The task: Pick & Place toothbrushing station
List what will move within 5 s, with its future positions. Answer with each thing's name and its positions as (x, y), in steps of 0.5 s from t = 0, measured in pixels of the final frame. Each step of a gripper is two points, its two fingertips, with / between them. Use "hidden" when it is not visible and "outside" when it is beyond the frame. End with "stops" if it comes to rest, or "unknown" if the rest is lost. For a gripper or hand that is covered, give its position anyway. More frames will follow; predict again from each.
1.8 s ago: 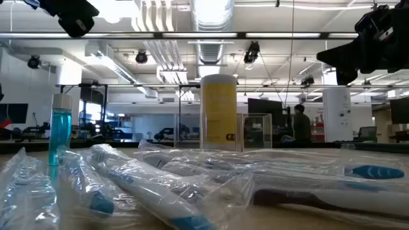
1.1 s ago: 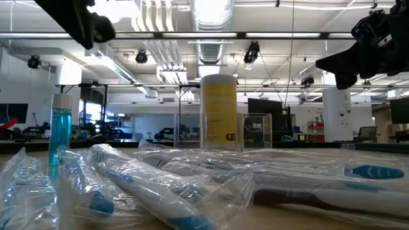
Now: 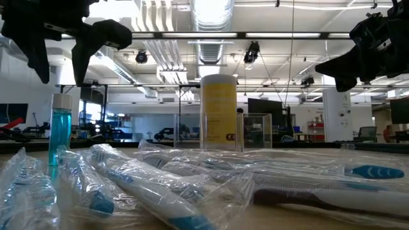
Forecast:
small bottle of blue mouthwash: (61, 130) (61, 130) (61, 130) (61, 130) (61, 130) (61, 130) (62, 126) (69, 104) (73, 91) (73, 83) (73, 82)
robot's left gripper: (83, 77)/(55, 73) (86, 85)/(54, 84) (86, 84)/(54, 85) (85, 85)/(52, 85) (84, 89)/(51, 90) (85, 92)/(52, 94) (81, 102)/(56, 104) (78, 96)/(62, 96) (91, 29)/(77, 26) (77, 33)/(68, 27) (70, 68)/(63, 62)
robot's right gripper: (315, 69)/(315, 69) (314, 74)/(314, 74) (313, 80)/(313, 80) stops

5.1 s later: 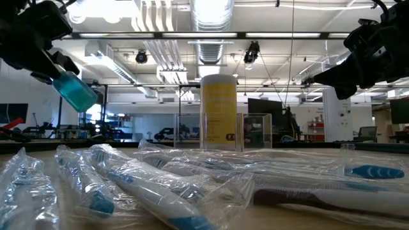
small bottle of blue mouthwash: (71, 88) (110, 34) (196, 55) (200, 80) (204, 104) (209, 129) stops
clear plastic organizer: (223, 132) (223, 132) (223, 132) (221, 132) (219, 132) (217, 132) (216, 132) stops
robot's left gripper: (68, 72)/(61, 67) (105, 32)/(102, 26) (182, 43)/(182, 40) (202, 79)/(202, 78) (202, 97)/(201, 96) (200, 112)/(199, 112) (197, 116)/(196, 116) (199, 98)/(198, 97) (184, 2)/outside outside outside
robot's right gripper: (313, 80)/(313, 80) (311, 73)/(311, 73) stops

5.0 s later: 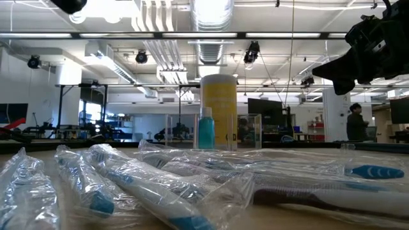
robot's left gripper: outside (63, 6)/(62, 6) (59, 34)/(58, 34) (60, 42)/(60, 42) (69, 45)/(68, 45) (67, 49)/(66, 48) stops
robot's right gripper: (312, 72)/(312, 72) (312, 75)/(312, 75) (312, 75)/(312, 75) (312, 75)/(312, 75) (312, 55)/(312, 55) (349, 33)/(349, 33) outside outside outside outside outside

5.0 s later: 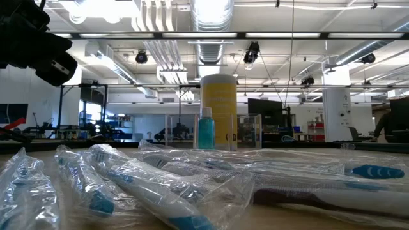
small bottle of blue mouthwash: hidden hidden hidden hidden hidden (389, 30) (366, 54) (350, 49) (279, 40) (234, 61) (207, 82)
robot's right gripper: outside outside outside outside outside outside/(393, 1) (384, 39)/(372, 46) (362, 33)/(355, 41) (285, 26)/(282, 28) (226, 40)/(222, 42) (210, 72)/(207, 73)

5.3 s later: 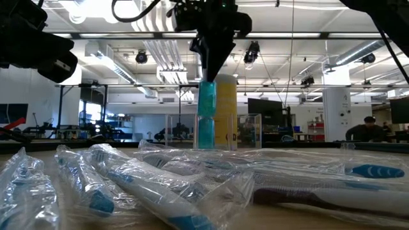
small bottle of blue mouthwash: (207, 94) (206, 101) (207, 115) (208, 126) stops
robot's left gripper: (69, 53)/(68, 52) (69, 53)/(68, 52) (69, 53)/(68, 52) (69, 53)/(68, 52) (69, 53)/(68, 52) (69, 53)/(68, 52) (69, 53)/(68, 52) (69, 54)/(68, 53) (70, 52)/(69, 51) (73, 49)/(72, 48) (81, 2)/(81, 2)
robot's right gripper: (208, 81)/(206, 81) (206, 85)/(204, 85) (211, 107)/(209, 106) (207, 114)/(206, 114) (208, 119)/(207, 119) (210, 98)/(209, 100) (205, 18)/(204, 25) outside outside (330, 15)/(330, 15) (330, 33)/(329, 33)

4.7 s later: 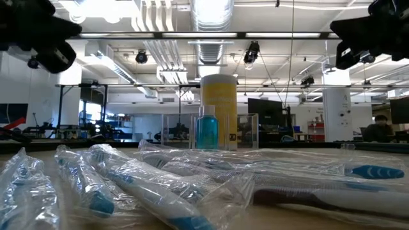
robot's left gripper: (78, 33)/(77, 33) (89, 4)/(89, 3) (9, 8)/(7, 6) outside outside outside outside outside outside outside outside
robot's right gripper: (331, 26)/(330, 26) (329, 34)/(329, 34) (329, 34)/(329, 34) (329, 33)/(329, 33) (329, 33)/(329, 33) (330, 29)/(330, 29) stops

